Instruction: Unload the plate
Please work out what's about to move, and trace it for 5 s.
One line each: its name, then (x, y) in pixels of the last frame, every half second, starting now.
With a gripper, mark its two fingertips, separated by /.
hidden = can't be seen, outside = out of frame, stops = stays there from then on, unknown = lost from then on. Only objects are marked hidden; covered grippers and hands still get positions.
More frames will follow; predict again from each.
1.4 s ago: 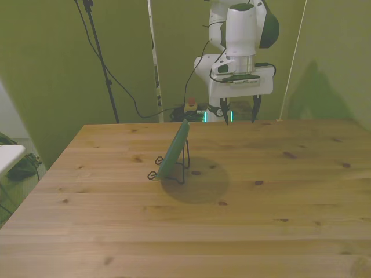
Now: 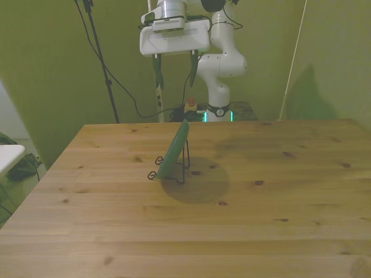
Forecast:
green plate: (173, 149) (173, 149) (173, 149) (173, 149) (173, 149) (174, 149) (177, 149) (181, 149) (187, 140) (216, 101) (249, 142)
black wire plate stand: (172, 164) (172, 164) (172, 164) (172, 164) (172, 164) (173, 164) (175, 165) (177, 168) stops
gripper: (162, 87)/(188, 85) (153, 107)/(180, 102) (167, 121)/(195, 112) (176, 130)/(202, 120) (178, 133)/(204, 121) (185, 132)/(199, 125) (190, 130)/(192, 129) (193, 129)/(193, 129) (203, 112)/(203, 112) (227, 71)/(227, 71) (273, 118)/(273, 118)

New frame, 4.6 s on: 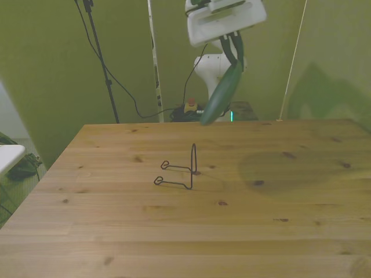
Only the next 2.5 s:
green plate: (222, 93) (256, 155) (250, 186) (247, 193) (247, 197) (247, 198)
gripper: (239, 69)/(240, 69) (277, 131)/(277, 131) (280, 176)/(280, 176) (279, 179)/(279, 179) (276, 179)/(279, 178) (292, 136)/(306, 131)

